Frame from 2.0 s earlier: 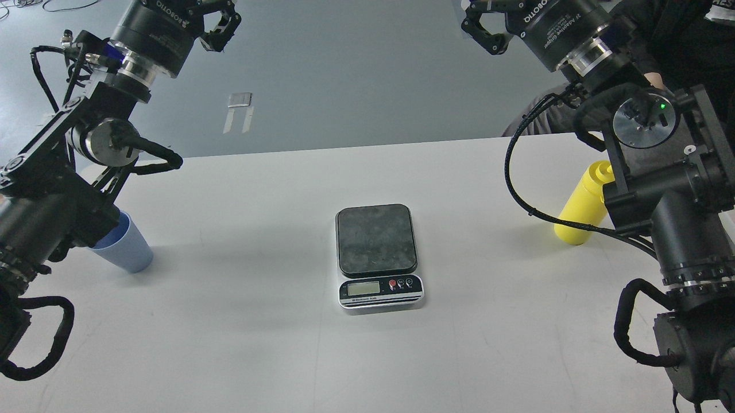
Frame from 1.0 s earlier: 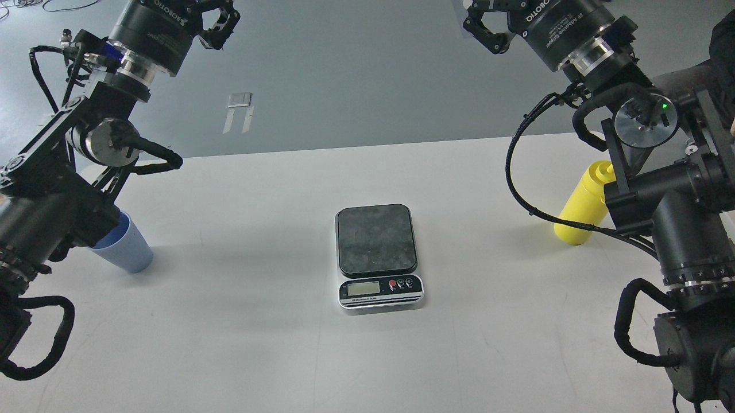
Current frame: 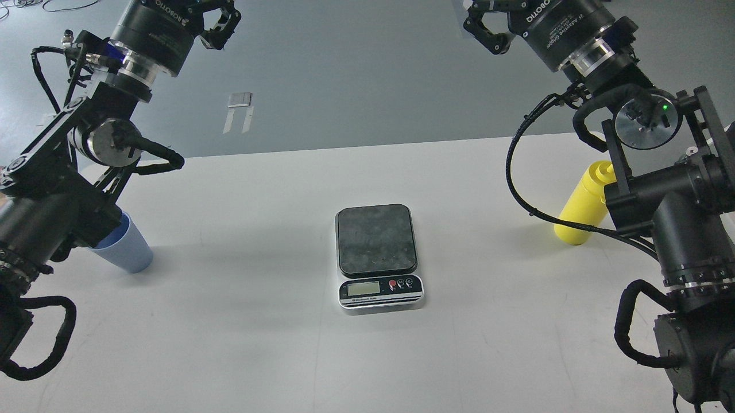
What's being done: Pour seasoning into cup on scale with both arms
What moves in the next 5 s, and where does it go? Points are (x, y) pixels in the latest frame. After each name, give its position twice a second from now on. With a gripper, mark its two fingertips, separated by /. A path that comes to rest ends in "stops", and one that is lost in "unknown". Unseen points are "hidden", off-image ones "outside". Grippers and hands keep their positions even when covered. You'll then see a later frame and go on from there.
robot's left gripper: outside outside outside outside outside outside outside/(248, 16) (203, 136)/(165, 124) (110, 194)/(67, 179) (99, 207)/(60, 198) (101, 215)/(73, 209)

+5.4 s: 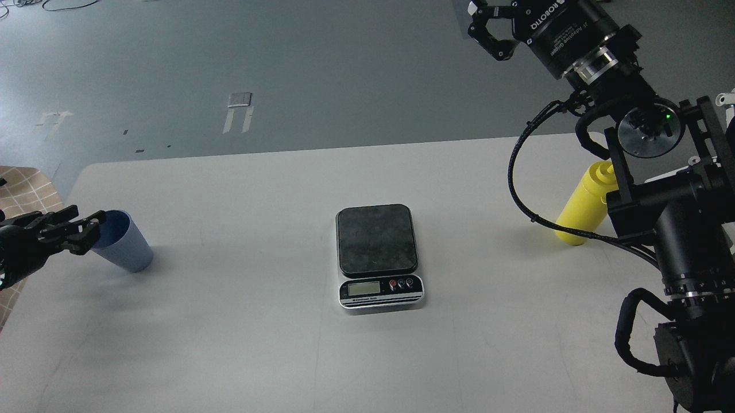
blue ribbed cup: (119, 241) (120, 239) (124, 226) (157, 162) (282, 143) (340, 164) (364, 197) (374, 204) (376, 209) stops
robot's left gripper: (102, 215)/(77, 211) (96, 222)/(87, 220) (96, 220)/(96, 220) (128, 139)/(128, 139) (269, 104)/(269, 104) (340, 146)/(340, 146) (353, 170)/(353, 170) (367, 179)/(367, 179) (367, 185)/(367, 185) (372, 194)/(357, 181) (380, 184)/(357, 166)

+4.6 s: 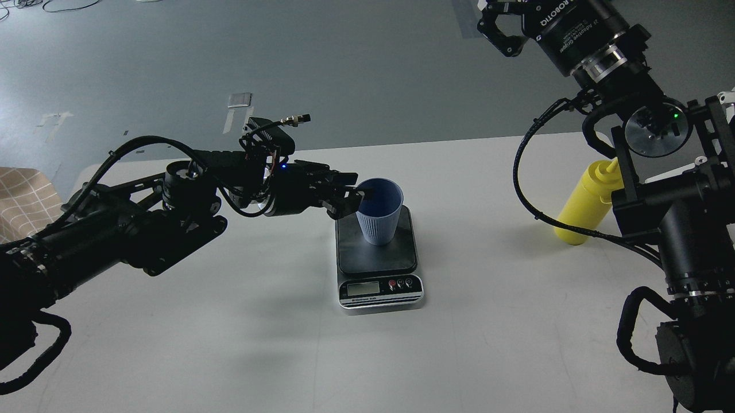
robot's left gripper: (373, 195)/(354, 178) (385, 164)/(357, 149) outside/(305, 43) outside/(183, 41) outside/(167, 37) stops
robot's right gripper: outside outside outside outside outside outside outside/(734, 137) outside/(706, 197) (704, 204)/(639, 214) (641, 208)/(587, 218) (617, 198)/(567, 208)

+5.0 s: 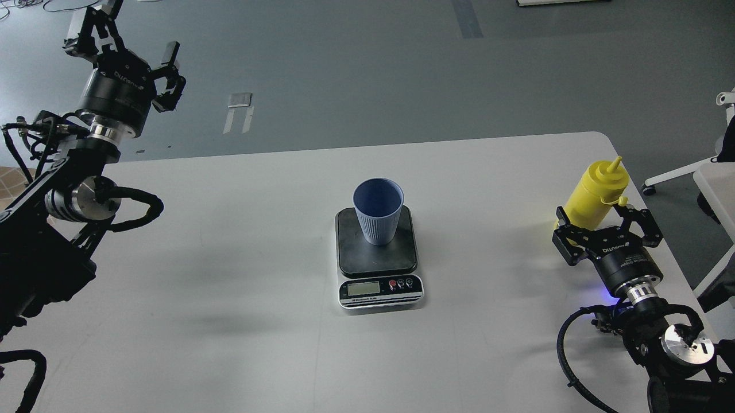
yellow squeeze bottle: (589, 203) (589, 199) (588, 173) (565, 98) (494, 99) (448, 113) (408, 122) (397, 124) (407, 123) (410, 116) (416, 106)
robot's right gripper: (616, 198)/(566, 208) (593, 193)/(561, 200) (605, 170)/(588, 174) (581, 82)/(565, 98) (479, 84)/(487, 96) (429, 106)/(446, 107) (387, 118)/(404, 115) (378, 121)/(396, 118) (392, 118)/(400, 117) (396, 117)/(400, 117) (398, 115)/(402, 115)

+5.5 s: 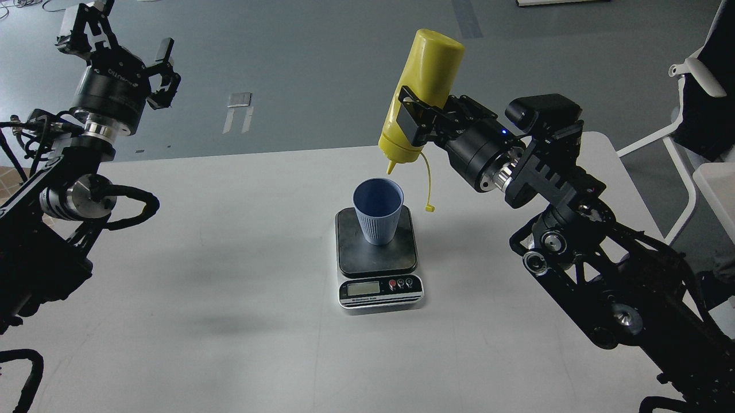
yellow squeeze bottle: (420, 98) (503, 66) (571, 71) (591, 105) (588, 146) (586, 179) (587, 188) (586, 198) (585, 205) stops
robot's right gripper: (408, 90)/(414, 89) (493, 53)/(497, 57) (574, 49)/(567, 59) (596, 114)/(579, 121) (596, 157)/(565, 163) (595, 173)/(560, 180) (598, 182)/(559, 189) (605, 186)/(556, 194) (618, 212)/(566, 219) (642, 236)/(583, 245) (679, 254)/(615, 264)

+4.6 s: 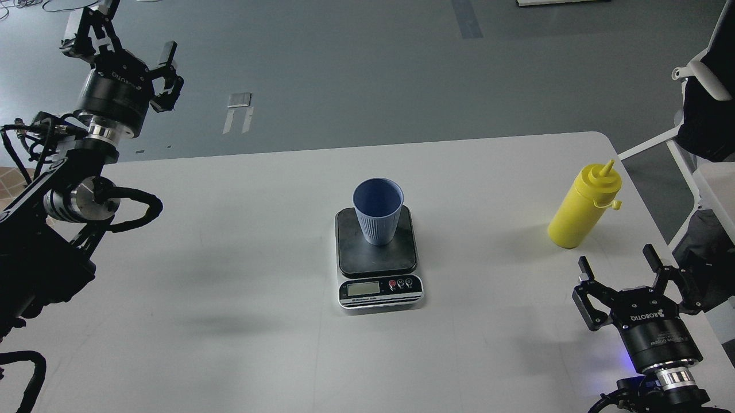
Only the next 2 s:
robot's left gripper: outside/(167, 40) outside/(168, 41) outside/(166, 41) outside/(177, 23) outside
robot's right gripper: (645, 246)/(586, 255) (702, 238)/(633, 250) outside/(710, 177) outside outside

